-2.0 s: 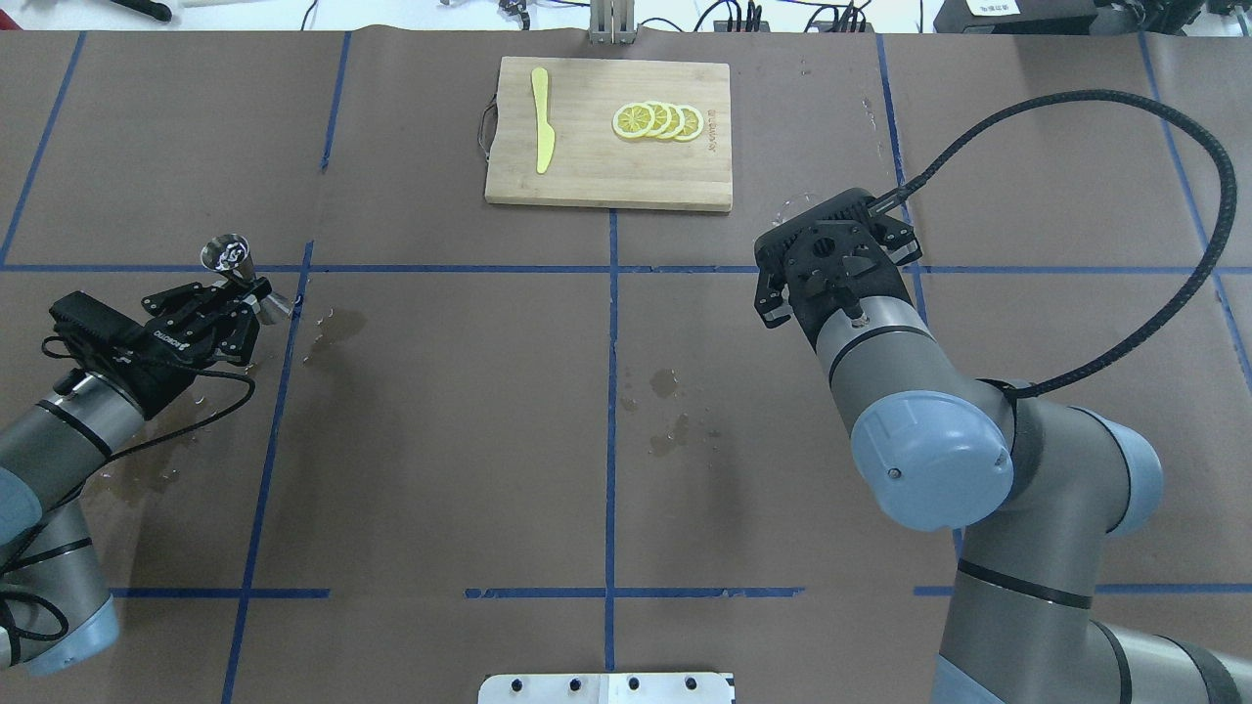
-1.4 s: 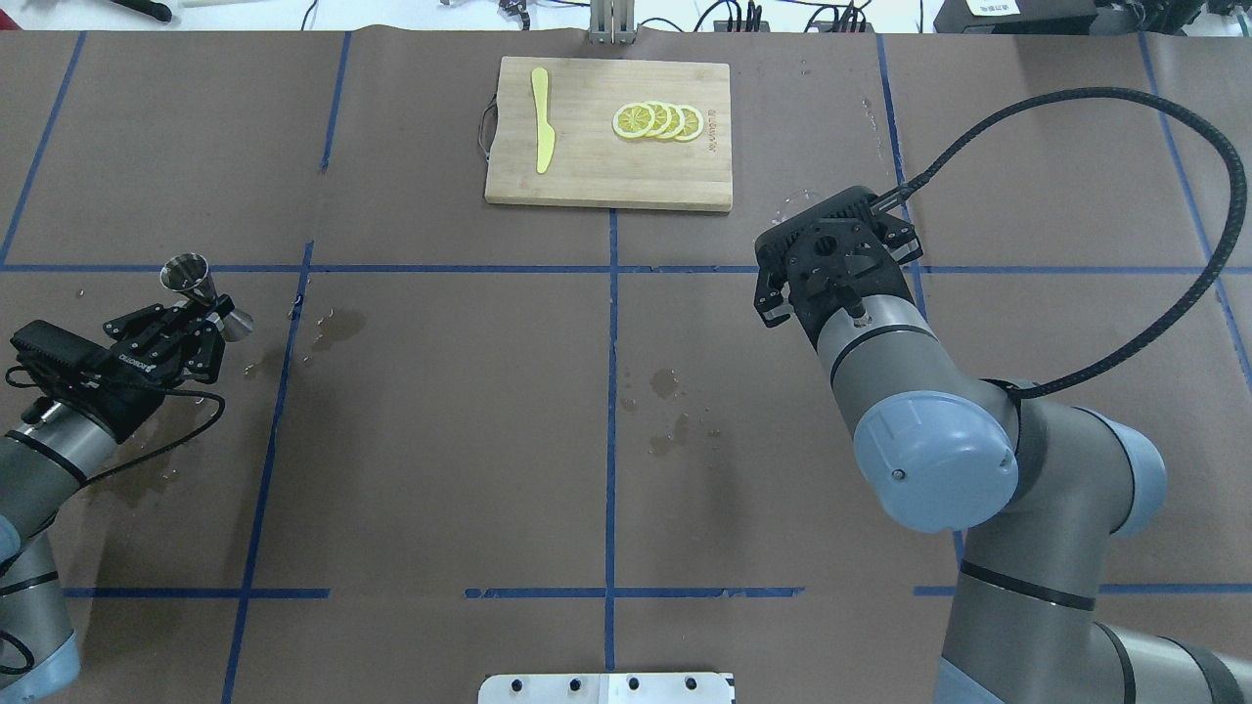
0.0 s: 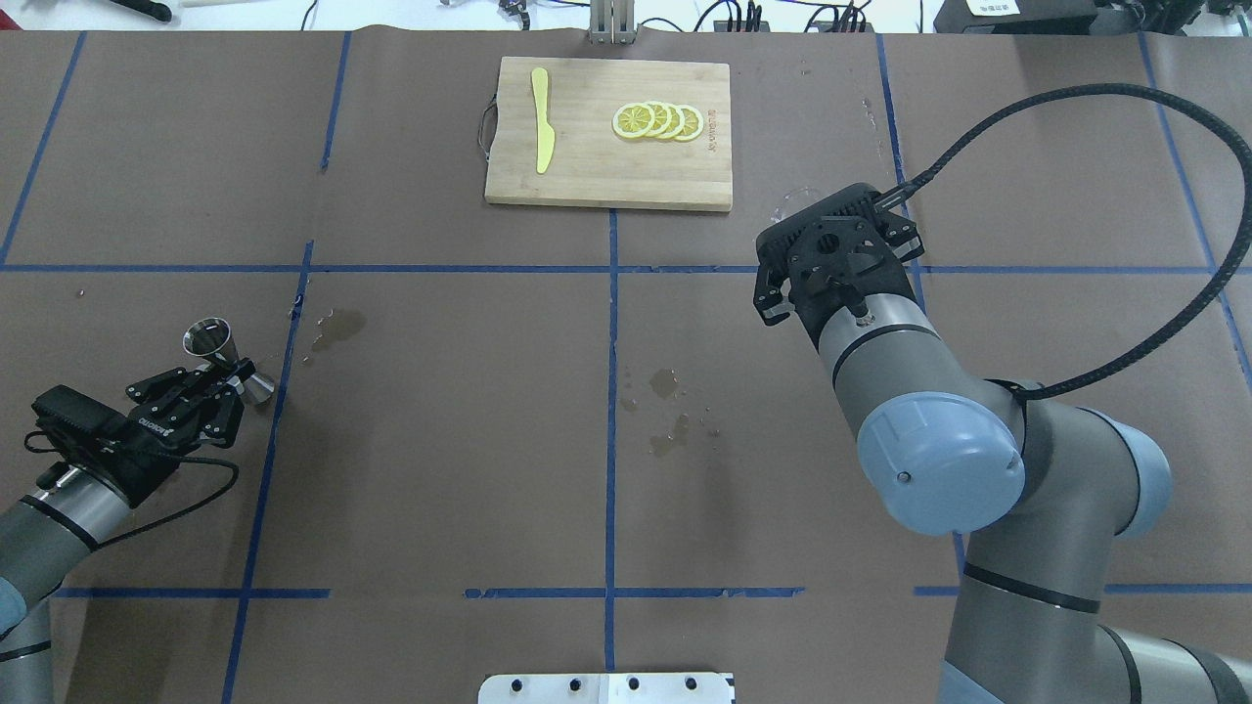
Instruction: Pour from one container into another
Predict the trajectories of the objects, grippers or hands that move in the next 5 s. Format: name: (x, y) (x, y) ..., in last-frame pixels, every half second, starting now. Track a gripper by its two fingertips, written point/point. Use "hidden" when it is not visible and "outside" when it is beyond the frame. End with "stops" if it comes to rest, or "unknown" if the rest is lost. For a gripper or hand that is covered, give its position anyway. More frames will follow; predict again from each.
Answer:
steel jigger: (227, 360) (227, 361) (230, 364) (232, 368) (233, 370) (233, 371) (233, 379) stops
robot's left gripper: (239, 355)/(253, 361) (238, 356)/(251, 362) (242, 360)/(255, 366) (245, 364)/(258, 370) (246, 366)/(259, 372) (246, 368)/(259, 374) (248, 373)/(262, 380) (240, 375)/(271, 390) (235, 376)/(273, 395) (185, 389)/(242, 422) (121, 437)/(174, 480)

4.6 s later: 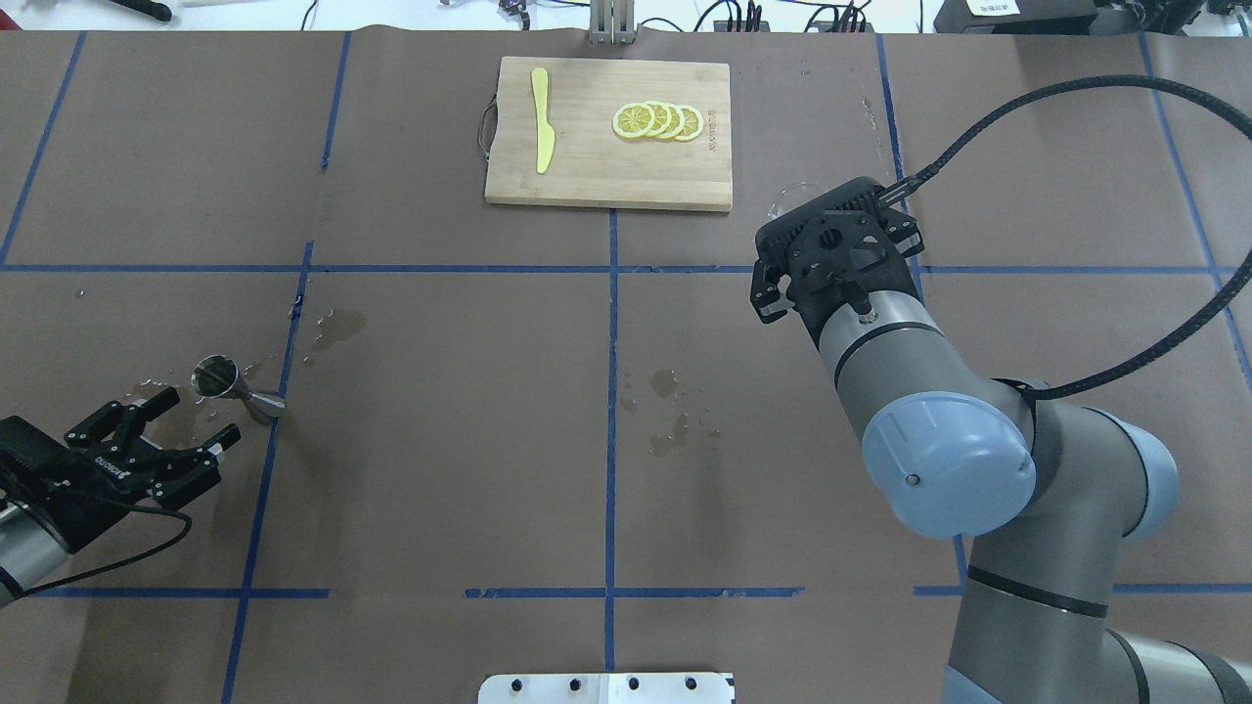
small clear glass cup: (798, 215) (814, 220) (863, 239) (939, 272) (972, 317) (972, 354) (972, 369) (971, 380) (968, 393) stops
robot's left gripper: (181, 395)/(237, 430) (108, 444)/(160, 488) outside/(51, 457) outside outside outside stops
robot's right gripper: (781, 229)/(828, 206) (793, 235)/(841, 212) (836, 248)/(885, 234) (912, 278)/(958, 267) (940, 319)/(982, 310) (940, 355)/(980, 350) (935, 373)/(973, 370) (936, 379)/(974, 376) (934, 381)/(977, 377) (930, 385)/(985, 380) (951, 405)/(1019, 397)

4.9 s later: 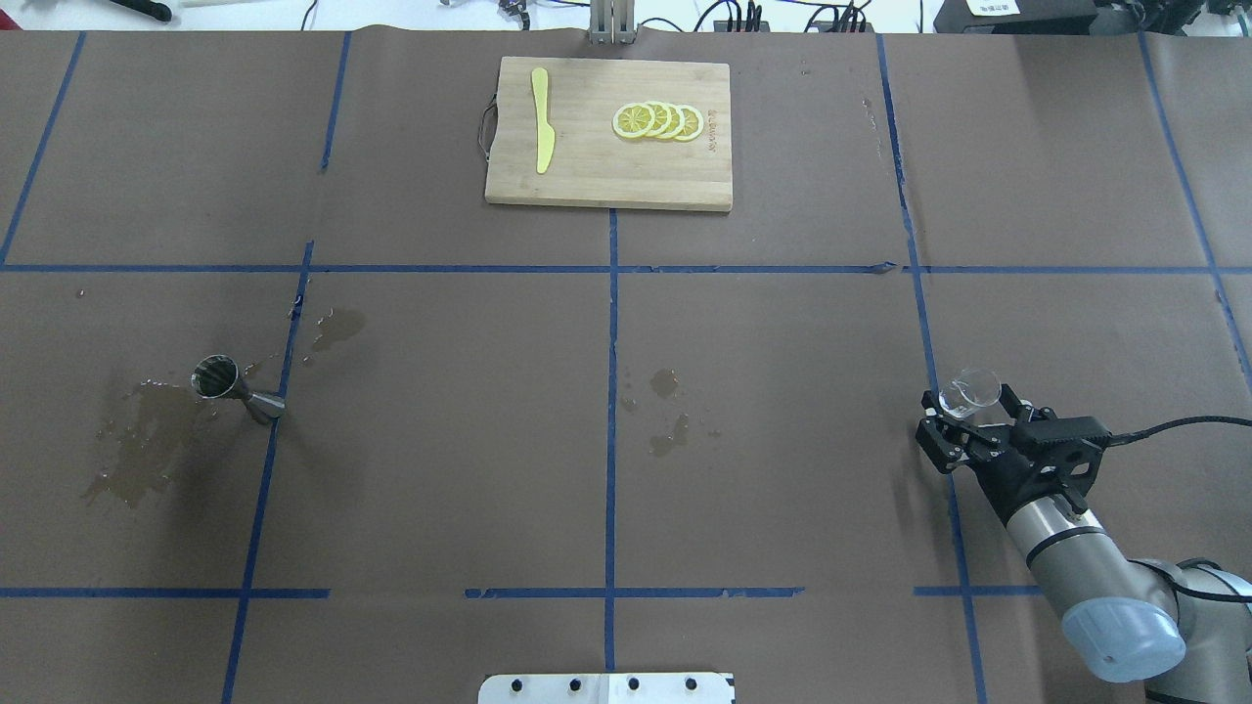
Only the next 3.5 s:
robot's right gripper: (934, 396)/(1003, 390) (1002, 417)/(1070, 409) (1169, 329)/(1241, 322) outside outside outside outside outside

